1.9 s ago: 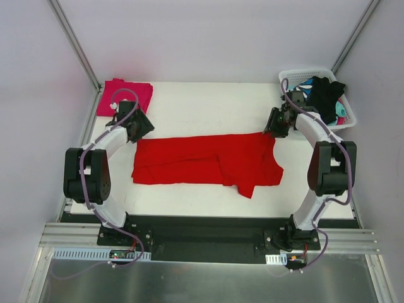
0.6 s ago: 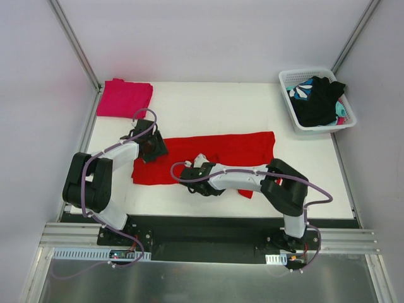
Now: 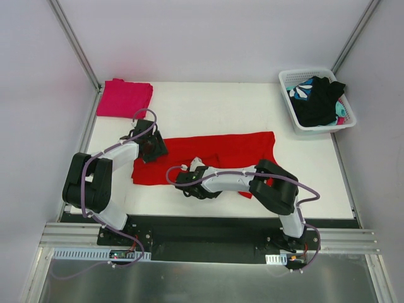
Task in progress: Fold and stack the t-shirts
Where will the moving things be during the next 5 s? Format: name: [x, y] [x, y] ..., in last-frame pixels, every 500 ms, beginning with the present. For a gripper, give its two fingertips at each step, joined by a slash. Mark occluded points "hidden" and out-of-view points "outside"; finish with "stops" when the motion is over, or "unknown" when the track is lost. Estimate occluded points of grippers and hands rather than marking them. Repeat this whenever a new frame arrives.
robot's left gripper: [156, 159]/[167, 154] [156, 159]/[167, 154] [155, 160]/[166, 155] [155, 161]/[166, 156] [154, 161]/[165, 156] [154, 163]/[165, 158] [150, 168]/[161, 162] [150, 164]/[161, 159] [155, 172]/[167, 168] [157, 179]/[168, 174] [177, 198]/[188, 195]
robot's right gripper: [223, 187]/[228, 182] [224, 184]/[224, 184] [219, 187]/[219, 187] [211, 195]/[219, 188] [253, 162]/[259, 162] [257, 169]/[257, 169] [262, 166]/[263, 166] [258, 155]/[259, 155] [249, 166]/[249, 166] [250, 161]/[250, 161] [251, 142]/[251, 142]

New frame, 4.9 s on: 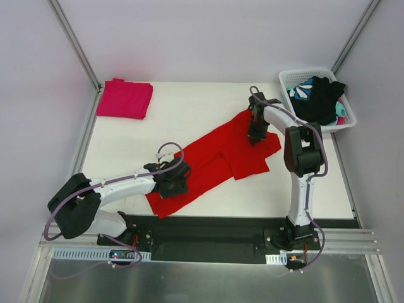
red t-shirt: [213, 160] [216, 163] [216, 163] [216, 163] [215, 161] [221, 164] stops
robot's left gripper: [173, 195]/[184, 192] [211, 204]/[223, 204] [216, 204]/[229, 204] [170, 184]/[182, 183] [174, 189]/[186, 189] [195, 205]/[207, 205] [205, 216]/[218, 216] [193, 202]/[214, 203] [176, 204]/[195, 204] [185, 208]/[202, 208] [193, 186]/[210, 186]
robot's right gripper: [253, 144]/[253, 144] [239, 131]/[239, 131] [238, 128]/[238, 128] [251, 147]/[251, 147] [251, 142]/[251, 142] [244, 133]/[244, 133] [236, 129]/[236, 129] [249, 137]/[252, 138] [256, 191]/[262, 192] [254, 200]/[260, 201] [252, 184]/[256, 185]

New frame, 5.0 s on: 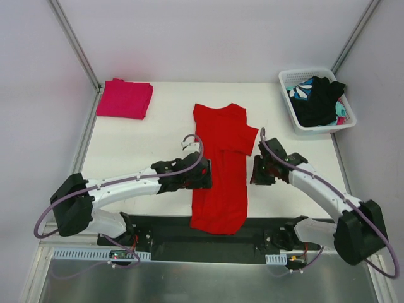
red t-shirt: [222, 167] [222, 167] [222, 165] [221, 161] [221, 156] [221, 150] stops
robot's left gripper: [194, 182]/[211, 182] [195, 158]/[206, 156] [204, 152]/[213, 150] [197, 146]/[207, 143] [201, 133]/[210, 130] [189, 133]/[199, 130] [181, 164]/[193, 160] [184, 184]/[195, 180] [192, 193]/[203, 191] [191, 202]/[203, 200] [194, 208]/[205, 206]
robot's right gripper: [251, 182]/[255, 182] [240, 151]/[241, 151] [237, 150]/[238, 150] [236, 144]/[236, 144] [235, 133]/[235, 134] [238, 130]/[240, 131] [244, 157]/[249, 160] [242, 184]/[247, 186] [247, 187]/[252, 189] [247, 198]/[253, 200] [248, 199]/[254, 201]

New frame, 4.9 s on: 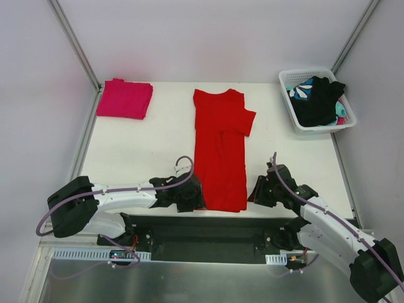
robot's left gripper: [194, 208]/[205, 206] [191, 206]/[202, 204] [196, 205]/[200, 204] [199, 204]/[199, 204] [201, 204]/[201, 204] [203, 204]/[203, 204] [196, 207]/[196, 207] [197, 204]/[197, 204] [198, 206]/[198, 206] [195, 187]/[195, 187] [195, 176]/[195, 176]
robot's right gripper: [248, 200]/[254, 201] [249, 200]/[255, 202] [248, 199]/[253, 201] [243, 196]/[250, 199] [242, 200]/[248, 203] [241, 206]/[241, 206] [246, 206]/[246, 206] [249, 207]/[249, 207] [253, 202]/[253, 202] [254, 190]/[254, 190] [255, 180]/[255, 180]

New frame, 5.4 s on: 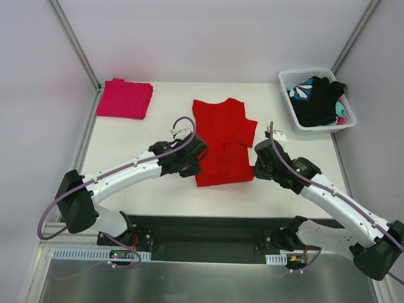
robot's left gripper: [197, 171]/[197, 171] [195, 158]/[195, 158] [198, 146]/[198, 146] [196, 143]/[196, 143] [197, 138]/[199, 137] [186, 141]/[199, 137] [186, 143]/[199, 139] [180, 154]/[193, 150] [179, 153]/[192, 150] [178, 153]/[191, 149] [187, 162]/[199, 159]
robot's right gripper: [255, 169]/[255, 169] [252, 158]/[252, 158] [252, 147]/[252, 147] [249, 143]/[249, 143] [248, 138]/[248, 138] [246, 131]/[251, 132] [246, 126]/[249, 126] [232, 146]/[232, 146] [224, 138]/[224, 138] [230, 126]/[230, 126] [242, 143]/[247, 143]

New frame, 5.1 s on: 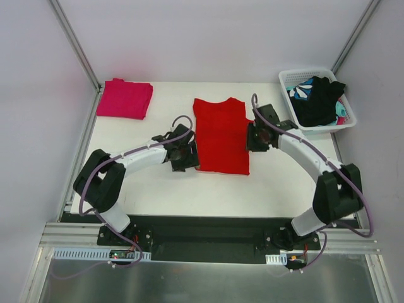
red t-shirt: [223, 136] [223, 136] [223, 136] [223, 136] [223, 136] [223, 136] [223, 136] [224, 137] [223, 145] [220, 155] [218, 151]
robot's left gripper: [187, 169]/[199, 166] [187, 171]/[199, 168] [188, 165]/[199, 162] [192, 166]/[202, 163] [194, 167]/[198, 165] [195, 167]/[198, 166] [198, 166]/[199, 166] [199, 166]/[199, 166] [196, 175]/[196, 175] [192, 181]/[192, 181] [190, 160]/[190, 160]
robot's right gripper: [245, 149]/[251, 150] [252, 168]/[258, 169] [252, 167]/[258, 168] [254, 166]/[259, 168] [251, 166]/[256, 168] [248, 170]/[254, 172] [246, 169]/[250, 171] [244, 169]/[245, 170] [248, 175]/[248, 175] [255, 181]/[255, 181] [256, 163]/[256, 163]

